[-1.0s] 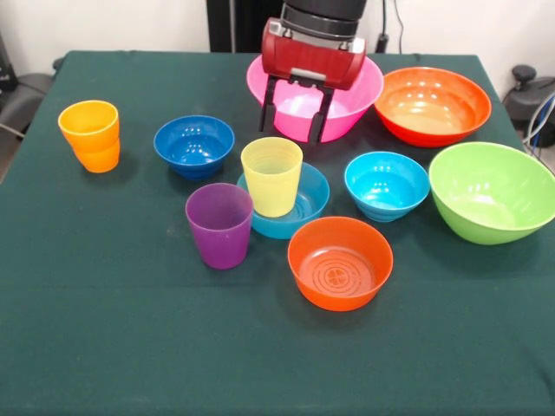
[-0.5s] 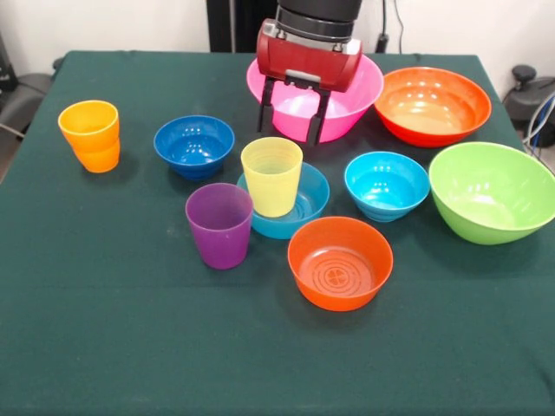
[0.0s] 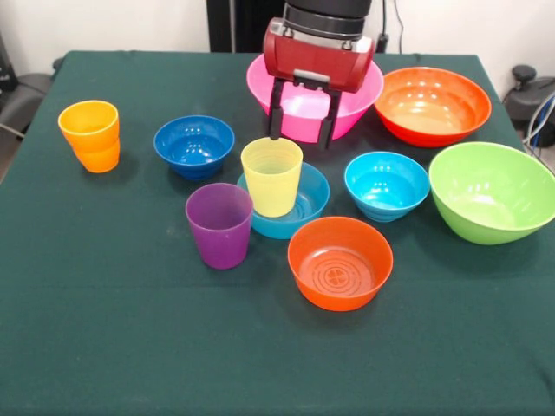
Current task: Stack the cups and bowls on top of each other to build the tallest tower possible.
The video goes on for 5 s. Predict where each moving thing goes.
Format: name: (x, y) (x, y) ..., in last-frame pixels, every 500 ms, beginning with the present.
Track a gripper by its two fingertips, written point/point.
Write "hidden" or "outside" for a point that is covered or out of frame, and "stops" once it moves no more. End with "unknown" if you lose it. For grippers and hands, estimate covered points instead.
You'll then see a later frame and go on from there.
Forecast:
small light blue bowl: (387, 185) (387, 185) (387, 185) (387, 185) (385, 185) (377, 185) (373, 185) stops
large green bowl: (492, 192) (492, 192) (492, 192) (492, 192) (491, 192) (487, 189) (483, 187) (479, 192) (477, 197) stops
gripper: (320, 148)/(284, 139) (370, 140)/(331, 131) (438, 145)/(399, 138) (451, 165)/(415, 159) (434, 188)/(401, 181) (423, 198)/(391, 191) (425, 202)/(393, 195) (421, 201)/(388, 193) (403, 180)/(369, 168) (394, 164)/(364, 146) (374, 163)/(345, 144)

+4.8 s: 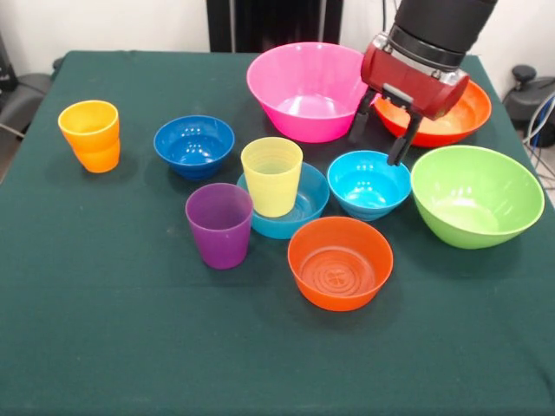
gripper: (388, 163)/(358, 144) (366, 165)/(338, 146) (358, 175)/(332, 155) (377, 169)/(352, 149) (377, 166)/(351, 145) (378, 169)/(352, 148) (385, 197)/(359, 176) (387, 219)/(361, 198) (379, 220)/(354, 199) (383, 221)/(357, 200) (401, 225)/(375, 204)

